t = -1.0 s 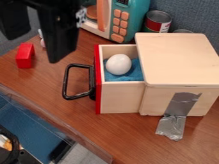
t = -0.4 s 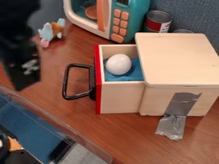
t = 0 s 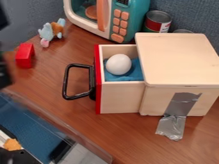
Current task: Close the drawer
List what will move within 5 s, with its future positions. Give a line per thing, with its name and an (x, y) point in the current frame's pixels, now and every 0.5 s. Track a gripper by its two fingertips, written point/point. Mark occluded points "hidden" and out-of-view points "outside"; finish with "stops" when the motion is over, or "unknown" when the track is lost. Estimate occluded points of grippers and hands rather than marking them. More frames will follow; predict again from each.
red-fronted wooden drawer: (121, 79) (121, 79) (121, 79) (121, 79) (121, 79) (123, 79) (129, 78) (143, 78) (153, 77) (161, 77) (166, 77)
white egg: (119, 64) (119, 64) (119, 64) (119, 64) (119, 64) (120, 64) (126, 64) (140, 64) hidden hidden hidden
blue cloth: (126, 70) (126, 70) (126, 70) (126, 70) (126, 70) (127, 70) (134, 70) (147, 69) hidden hidden hidden
black robot gripper: (3, 87)/(0, 77) outside (2, 91)/(0, 86) (13, 90)/(11, 85) (28, 92)/(26, 86) (43, 95)/(42, 90) (59, 102)/(58, 97) (76, 106)/(75, 100) (82, 103)/(81, 98) (84, 99)/(84, 94) (86, 97)/(86, 92)

